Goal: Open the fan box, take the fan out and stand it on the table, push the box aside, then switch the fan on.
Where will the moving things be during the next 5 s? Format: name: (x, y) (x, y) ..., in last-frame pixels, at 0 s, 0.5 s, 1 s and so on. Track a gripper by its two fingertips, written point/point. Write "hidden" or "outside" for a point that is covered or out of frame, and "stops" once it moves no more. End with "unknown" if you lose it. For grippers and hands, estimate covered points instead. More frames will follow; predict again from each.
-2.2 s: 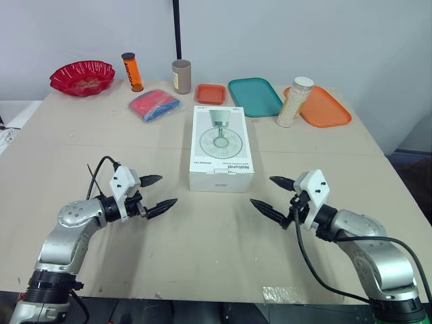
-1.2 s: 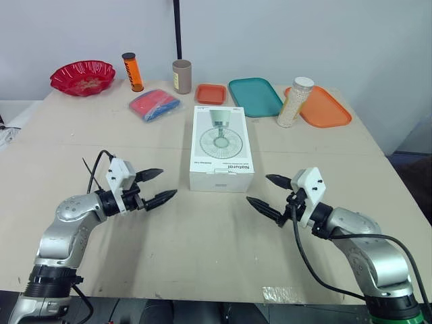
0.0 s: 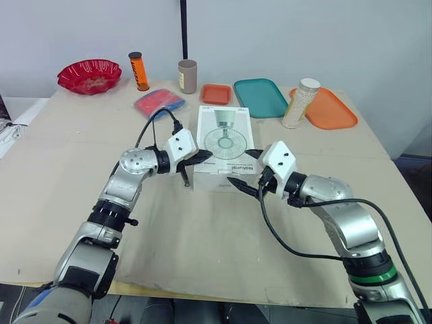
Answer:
left gripper: (212, 153)/(213, 155) (213, 156)/(214, 158) (213, 157)/(213, 159) (213, 157)/(213, 159) (213, 158)/(213, 160) (213, 159)/(213, 161) stops
right gripper: (245, 151)/(227, 178) (244, 148)/(226, 173) (247, 147)/(228, 170) (246, 148)/(228, 173) (243, 151)/(225, 176) (246, 150)/(227, 172) (246, 147)/(227, 169) (244, 148)/(225, 171) (243, 152)/(224, 173) (245, 153)/(224, 171) (252, 151)/(232, 167)

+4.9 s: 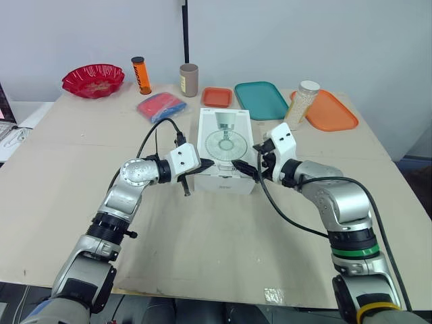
left gripper: (214, 161)/(214, 163) (211, 161)/(211, 163) (210, 161)/(210, 163) (210, 161)/(210, 163) (209, 159)/(209, 161) (208, 158)/(208, 160) (207, 157)/(207, 160) (207, 158)/(207, 160) (206, 158)/(206, 160) (203, 158)/(203, 160) (192, 154)/(193, 156)
right gripper: (252, 146)/(232, 161) (251, 170)/(236, 190) (250, 185)/(236, 208) (253, 195)/(240, 217) (250, 195)/(236, 217) (240, 196)/(228, 220) (239, 195)/(227, 219) (240, 195)/(229, 219) (242, 194)/(229, 218) (241, 188)/(225, 214) (233, 166)/(220, 187)

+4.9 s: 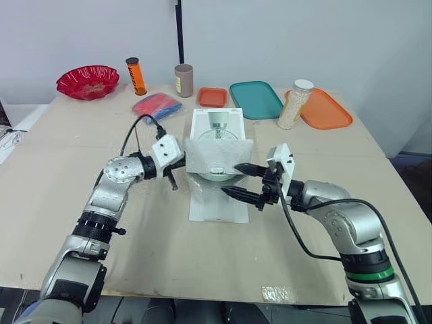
left gripper: (194, 157)/(194, 159) (188, 141)/(188, 143) (205, 160)/(205, 162) (203, 159)/(204, 161) (203, 159)/(204, 161) (204, 159)/(204, 161) (203, 159)/(203, 161) (199, 154)/(199, 156) (194, 151)/(195, 153) (192, 152)/(192, 154) (188, 154)/(189, 156)
right gripper: (234, 167)/(221, 188) (232, 163)/(218, 184) (232, 163)/(217, 185) (221, 186)/(220, 189) (235, 183)/(235, 186) (250, 180)/(250, 182) (250, 175)/(250, 177) (245, 178)/(245, 180) (240, 174)/(240, 176) (237, 159)/(237, 161) (234, 147)/(234, 149)

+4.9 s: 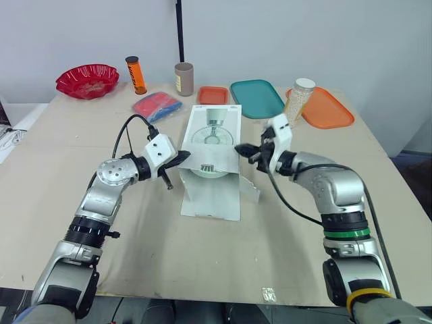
left gripper: (190, 153)/(190, 155) (182, 161)/(183, 163) (189, 170)/(190, 172) (199, 173)/(200, 176) (185, 173)/(185, 176) (172, 169)/(172, 171) (180, 152)/(180, 154) (185, 130)/(185, 132) (210, 160)/(210, 162) (203, 171)/(202, 173) (220, 178)/(219, 180)
right gripper: (235, 146)/(235, 148) (233, 147)/(233, 149) (231, 147)/(231, 149) (230, 147)/(230, 149) (228, 147)/(228, 149) (227, 147)/(227, 149) (226, 148)/(226, 150) (225, 149)/(225, 151) (225, 150)/(225, 152) (227, 150)/(227, 152) (229, 151)/(229, 153)

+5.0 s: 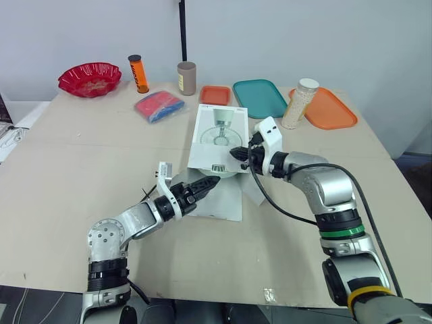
mint green desk fan: (220, 149) (220, 149) (219, 149) (219, 149) (220, 149) (220, 149) (221, 149) (221, 149) (221, 149) (219, 154) (216, 161)
left gripper: (220, 178)/(219, 180) (220, 173)/(217, 178) (217, 173)/(215, 178) (219, 180)/(217, 184) (225, 189)/(222, 193) (231, 192)/(227, 198) (228, 178)/(223, 189) (226, 170)/(222, 180) (225, 169)/(222, 177) (220, 174)/(216, 184) (212, 182)/(207, 196)

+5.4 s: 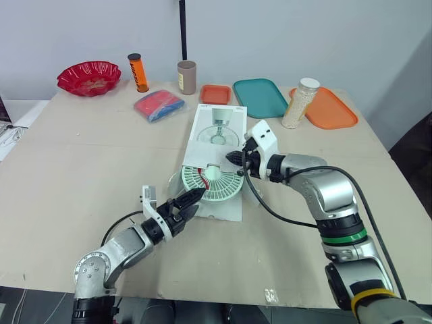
mint green desk fan: (213, 167) (214, 167) (211, 174) (207, 182) (204, 187) (206, 187) (206, 194) (207, 205) (209, 209) stops
left gripper: (206, 189)/(199, 205) (208, 186)/(201, 202) (204, 193)/(197, 210) (198, 203)/(192, 220) (195, 205)/(188, 222) (195, 195)/(187, 211) (193, 195)/(186, 212) (193, 206)/(186, 222) (187, 207)/(181, 226) (165, 199)/(165, 224) (144, 190)/(149, 221)

